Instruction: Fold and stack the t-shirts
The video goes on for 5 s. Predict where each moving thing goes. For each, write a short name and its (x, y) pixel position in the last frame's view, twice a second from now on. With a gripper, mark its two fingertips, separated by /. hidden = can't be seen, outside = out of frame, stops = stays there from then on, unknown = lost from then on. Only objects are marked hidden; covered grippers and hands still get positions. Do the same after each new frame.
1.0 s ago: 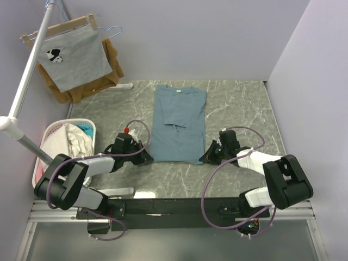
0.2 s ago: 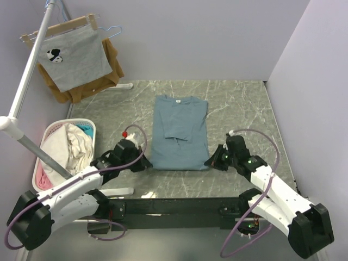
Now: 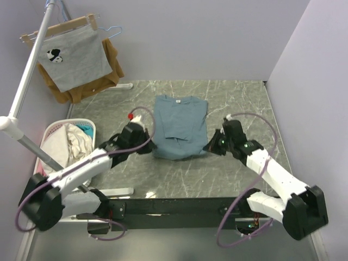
blue t-shirt: (180, 128) (181, 120) (181, 109) (181, 109) (181, 109) (181, 109) (181, 109) (181, 109) (181, 109) (178, 110) (176, 110)
robot's left gripper: (156, 147)/(156, 146) (159, 112)/(159, 112) (158, 94)/(158, 94) (148, 95)/(162, 90) (166, 87)/(176, 83) (162, 98)/(172, 94) (151, 101)/(163, 98) (143, 104)/(157, 100) (146, 112)/(160, 109) (152, 111)/(164, 107) (155, 111)/(167, 108)
robot's right gripper: (204, 148)/(204, 148) (202, 113)/(202, 113) (198, 92)/(198, 92) (199, 83)/(209, 89) (186, 82)/(193, 87) (190, 89)/(198, 96) (192, 92)/(201, 98) (205, 88)/(216, 94) (204, 105)/(214, 111) (193, 105)/(202, 111) (188, 111)/(188, 111)

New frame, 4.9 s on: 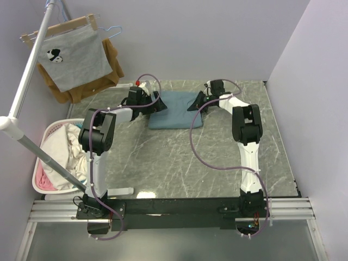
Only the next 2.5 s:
blue t-shirt: (176, 110) (185, 105) (219, 97) (238, 95) (246, 96) (248, 96)
robot's left gripper: (155, 111)/(167, 108) (155, 113)/(167, 110) (155, 109)/(168, 106) (157, 110)/(169, 107) (157, 111)/(170, 109) (141, 106)/(157, 102)
robot's right gripper: (188, 111)/(188, 112) (197, 102)/(197, 102) (242, 90)/(242, 91) (253, 96)/(253, 96) (260, 86)/(273, 96) (225, 97)/(241, 102)

